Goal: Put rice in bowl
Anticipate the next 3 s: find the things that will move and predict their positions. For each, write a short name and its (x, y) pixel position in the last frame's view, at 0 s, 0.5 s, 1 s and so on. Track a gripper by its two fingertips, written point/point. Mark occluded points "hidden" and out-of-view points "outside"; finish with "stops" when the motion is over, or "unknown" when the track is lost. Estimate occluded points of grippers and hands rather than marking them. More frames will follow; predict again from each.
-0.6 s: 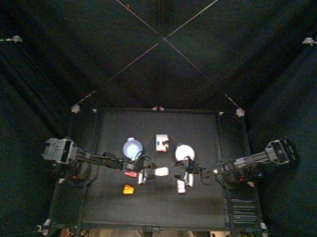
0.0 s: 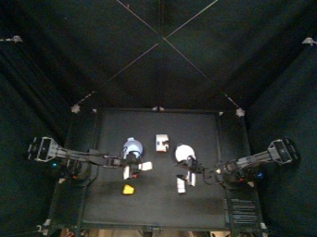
white rice piece: (146, 166) (134, 153) (131, 148) stops
robot's left gripper: (144, 163)/(144, 173) (134, 150)/(136, 158) (132, 147)/(135, 154) stops

